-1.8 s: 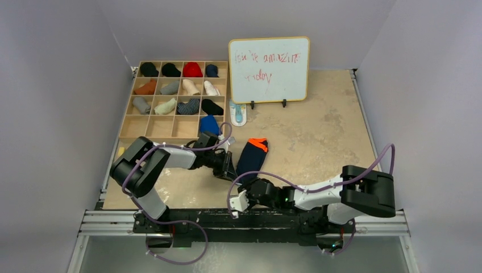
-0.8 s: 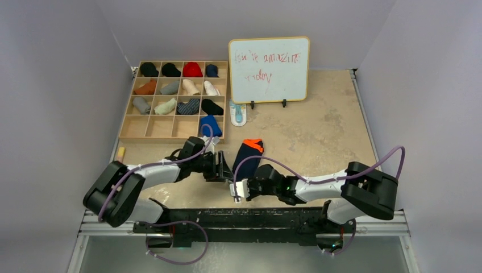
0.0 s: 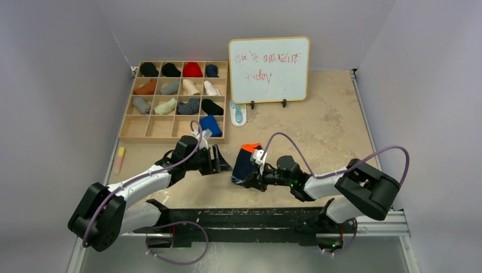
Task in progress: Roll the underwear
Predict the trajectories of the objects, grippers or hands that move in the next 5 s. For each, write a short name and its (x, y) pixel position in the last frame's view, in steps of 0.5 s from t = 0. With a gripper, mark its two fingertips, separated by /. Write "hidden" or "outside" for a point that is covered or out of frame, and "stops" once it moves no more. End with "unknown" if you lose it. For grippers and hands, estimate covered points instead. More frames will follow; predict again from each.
robot's left gripper: (222, 170)/(231, 168) (226, 172)/(235, 171) (230, 174)/(238, 174) (239, 173)/(244, 173) (241, 170)/(242, 170) (240, 167)/(241, 167) (235, 170)/(236, 170) (234, 171)/(235, 171) (230, 168)/(238, 169) (226, 174)/(235, 172) (232, 176)/(237, 171)
robot's right gripper: (242, 181)/(242, 181) (247, 176)/(247, 176) (249, 174)/(249, 174) (248, 171)/(249, 171) (249, 168)/(254, 167) (256, 156)/(269, 144) (241, 181)/(244, 167) (242, 180)/(241, 169) (242, 175)/(242, 173) stops

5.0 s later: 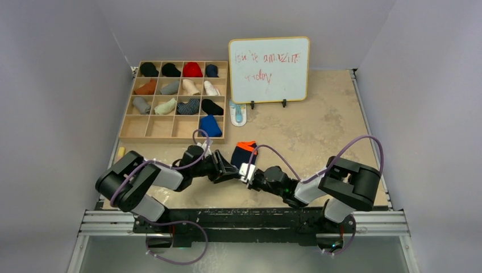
robot's left gripper: (232, 176)/(238, 171) (233, 176)/(238, 170) (232, 172)/(233, 171) (232, 171)/(233, 170) (230, 173)/(232, 170) (217, 171)/(226, 163) (217, 175)/(226, 168) (223, 171)/(226, 167) stops
robot's right gripper: (240, 177)/(241, 175) (241, 178)/(242, 176) (240, 181)/(243, 173) (239, 183)/(239, 170) (237, 177)/(237, 177) (234, 175)/(234, 175) (234, 168)/(234, 168) (235, 168)/(236, 168) (239, 167)/(245, 160) (235, 176)/(239, 163) (235, 170)/(235, 167)

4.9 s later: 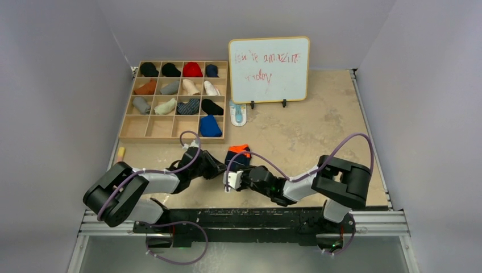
navy underwear with orange waistband: (237, 158) (238, 161) (239, 164) (239, 167) (239, 164) (237, 163) (235, 164) stops

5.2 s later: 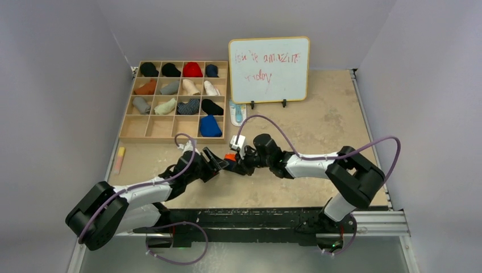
robot's left gripper: (219, 170)/(228, 163) (224, 166)/(229, 162) (226, 164)/(228, 162) (227, 164)/(229, 163) (219, 168)/(229, 159) (214, 174)/(225, 165) (222, 168)/(224, 166) (224, 167)/(227, 165) (224, 167)/(227, 165) (221, 169)/(230, 161) (225, 171)/(233, 161)
robot's right gripper: (232, 169)/(232, 169) (232, 173)/(232, 173) (232, 175)/(235, 165) (235, 173)/(236, 166) (234, 173)/(234, 172) (230, 174)/(230, 173) (230, 175)/(231, 173) (231, 172)/(235, 159) (233, 173)/(233, 169) stops

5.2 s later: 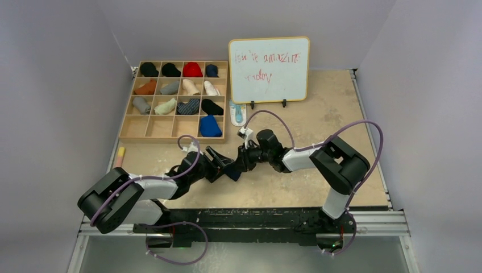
navy underwear with orange waistband: (232, 170) (234, 168) (237, 164) (240, 162) (232, 160) (217, 140) (190, 124) (187, 128) stops
robot's left gripper: (225, 171)/(233, 161) (229, 167)/(236, 159) (232, 163)/(240, 155) (238, 158)/(241, 156) (234, 158)/(238, 157) (217, 132)/(221, 130) (186, 120)/(190, 118) (187, 128)/(191, 125) (186, 127)/(189, 125) (176, 128)/(190, 117) (158, 110)/(177, 100)
robot's right gripper: (231, 169)/(233, 168) (235, 167)/(236, 166) (237, 164)/(238, 163) (239, 163)/(242, 161) (248, 158)/(257, 153) (260, 154)/(271, 149) (261, 156)/(272, 150) (261, 156)/(272, 150) (261, 157)/(272, 151) (259, 145)/(273, 138) (290, 109)/(309, 111)

